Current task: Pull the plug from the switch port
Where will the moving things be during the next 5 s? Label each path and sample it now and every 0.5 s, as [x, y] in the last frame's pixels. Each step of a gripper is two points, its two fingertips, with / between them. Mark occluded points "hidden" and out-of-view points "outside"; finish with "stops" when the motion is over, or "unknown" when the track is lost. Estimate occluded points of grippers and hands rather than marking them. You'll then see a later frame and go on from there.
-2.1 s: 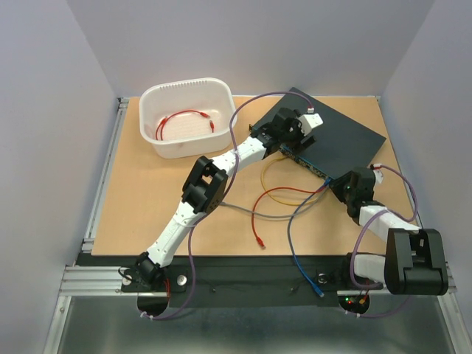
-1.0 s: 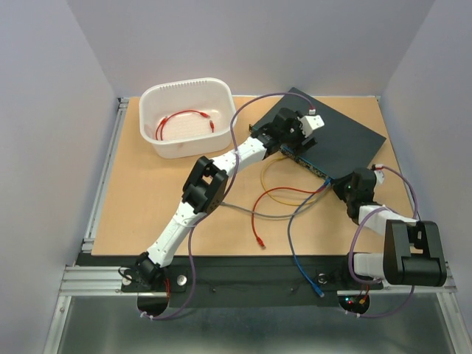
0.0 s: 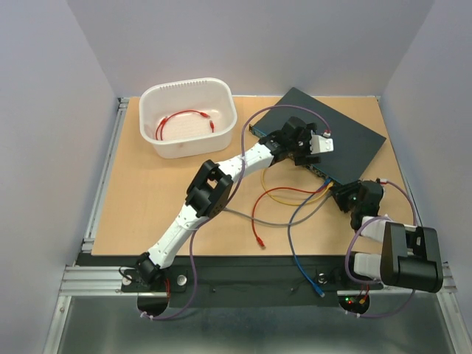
grey network cable: [281, 223] [282, 223] [284, 223] [287, 218] [296, 203] [303, 151] [262, 95] [181, 120] [176, 133] stops
robot's left gripper: [308, 136]/[310, 157] [308, 148]/[311, 167] [321, 204]/[322, 221] [307, 209]/[309, 220] [308, 218]/[308, 218] [334, 163]/[334, 163] [215, 31]/[215, 31] [194, 111]/[194, 111] [187, 119]/[204, 126] [190, 83]/[212, 94] [287, 131]/[297, 150]
robot's right gripper: [332, 189]/[334, 193] [336, 194]/[336, 194] [346, 188]/[347, 190] [354, 184]/[355, 187] [355, 183]/[357, 186] [391, 154]/[393, 157] [383, 160]/[385, 163] [369, 170]/[371, 172] [353, 179]/[356, 184] [335, 183]/[339, 189] [331, 179]/[335, 185]

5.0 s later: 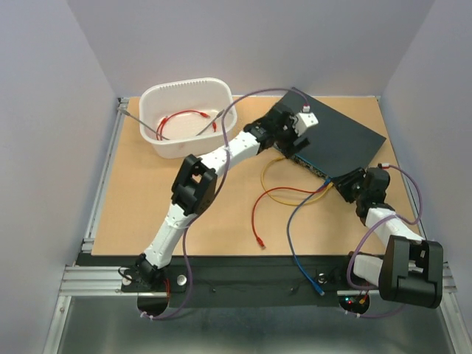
robot's left gripper: [287, 132]/[297, 150] [298, 123]/[309, 142] [305, 121]/[316, 139] [303, 131]/[316, 146] [303, 131]/[317, 145] [305, 134]/[318, 148] [304, 139]/[301, 161] [300, 145]/[296, 164] stops
robot's right gripper: [331, 179]/[335, 185] [329, 177]/[332, 181] [328, 190]/[330, 195] [333, 183]/[334, 187] [332, 182]/[333, 184] stops

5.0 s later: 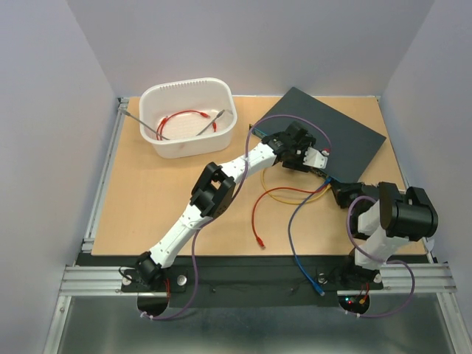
robot's right gripper: [332, 181]/[332, 182] [332, 181]/[332, 182] [335, 178]/[335, 184] [337, 180]/[335, 187] [340, 181]/[337, 188] [340, 179]/[338, 186] [341, 179]/[338, 187] [341, 179]/[339, 187] [340, 182]/[338, 188] [336, 184]/[335, 189] [336, 185]/[335, 188]

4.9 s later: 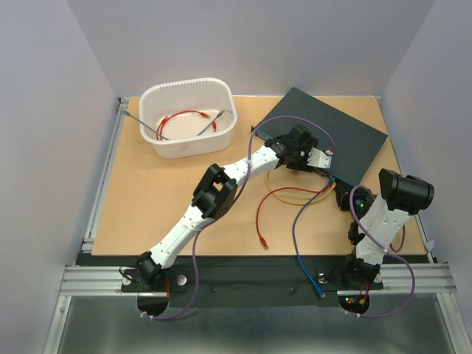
yellow network cable: [288, 190] [288, 190] [290, 190] [292, 192] [291, 192] [291, 197] [306, 194] [317, 192] [330, 190] [343, 163] [220, 30]
robot's left gripper: [302, 145]/[299, 162] [302, 145]/[299, 162] [303, 145]/[300, 162] [307, 148]/[304, 165] [307, 145]/[305, 162] [307, 144]/[306, 162] [317, 134]/[319, 156] [338, 175]/[334, 199] [347, 191]/[346, 203] [352, 168]/[352, 168] [232, 30]/[232, 30]
robot's right gripper: [336, 185]/[335, 188] [336, 186]/[336, 186] [338, 184]/[338, 184] [340, 187]/[340, 187] [336, 188]/[336, 188] [336, 196]/[336, 196] [360, 185]/[360, 185] [364, 164]/[364, 164] [369, 160]/[369, 160] [369, 146]/[382, 162] [374, 140]/[389, 154]

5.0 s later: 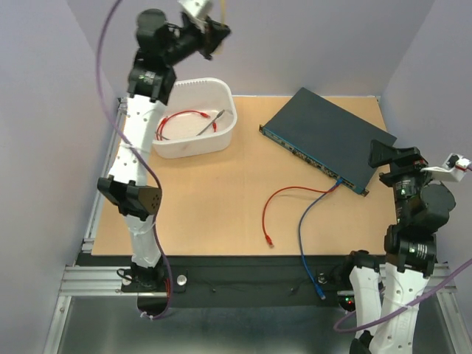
yellow network cable: [221, 29] [184, 103] [185, 130] [184, 136] stops
red network cable: [282, 199] [282, 199] [282, 199] [282, 199] [282, 199] [287, 205] [296, 223] [295, 222] stops
robot's left gripper: [232, 30]/[232, 30] [196, 92]/[196, 92] [187, 114]/[204, 123] [243, 88]/[261, 105] [288, 156]/[293, 169] [282, 181]/[285, 195] [289, 201]/[290, 215] [288, 199]/[289, 214] [296, 191]/[296, 207] [301, 192]/[301, 209] [301, 192]/[301, 209]
robot's right gripper: [374, 140]/[389, 154] [368, 144]/[383, 158] [346, 162]/[358, 178] [334, 182]/[343, 197] [336, 182]/[343, 195] [338, 182]/[343, 193] [338, 190]/[340, 195] [343, 187]/[344, 192] [340, 179]/[342, 183] [335, 182]/[336, 187] [334, 183]/[335, 187]

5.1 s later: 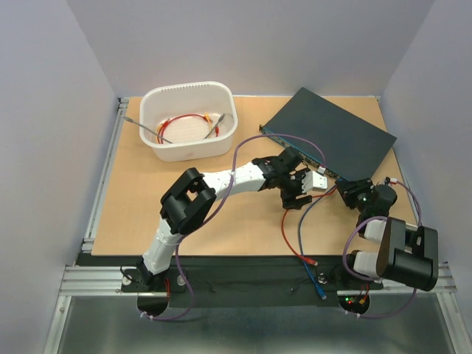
red network cable: [293, 219] [293, 219] [293, 221] [289, 221] [288, 222] [288, 222] [287, 220] [286, 213] stops
robot's left gripper: [301, 192]/[301, 209] [301, 194]/[301, 208] [303, 201]/[303, 212] [305, 211]/[305, 211] [307, 213]/[307, 213] [307, 214]/[307, 214] [307, 210]/[307, 211] [323, 173]/[323, 187] [304, 133]/[312, 145] stops

